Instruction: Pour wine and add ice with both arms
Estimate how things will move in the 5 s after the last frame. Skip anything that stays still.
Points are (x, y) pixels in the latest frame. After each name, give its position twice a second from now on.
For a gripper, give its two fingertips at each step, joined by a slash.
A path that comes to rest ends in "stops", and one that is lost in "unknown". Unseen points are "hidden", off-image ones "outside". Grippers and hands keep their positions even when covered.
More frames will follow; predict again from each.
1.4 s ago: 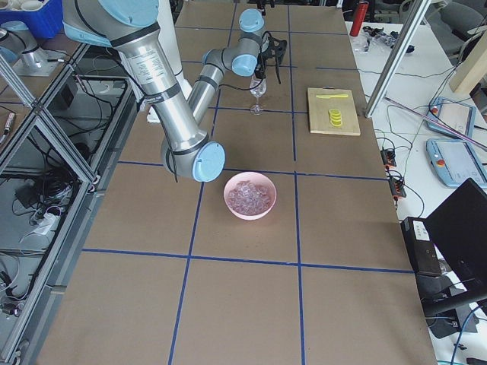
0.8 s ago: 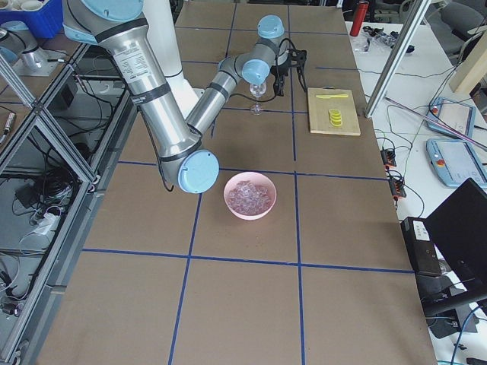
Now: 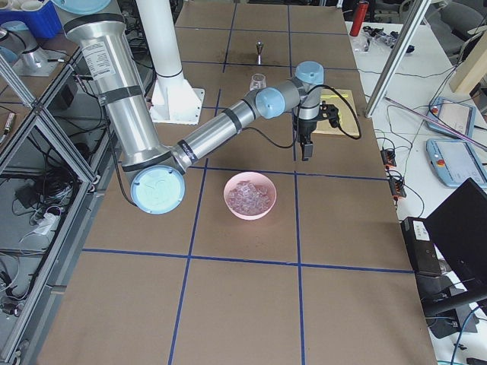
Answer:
robot's left gripper: outside/(288, 1) outside/(283, 2) outside outside stops
robot's right gripper: (299, 140)/(304, 157) (299, 188)/(307, 210) (287, 216)/(293, 242) (286, 222)/(289, 250) (282, 225)/(284, 253) (282, 225)/(284, 253) (280, 227)/(282, 255) (273, 231)/(274, 259) stops

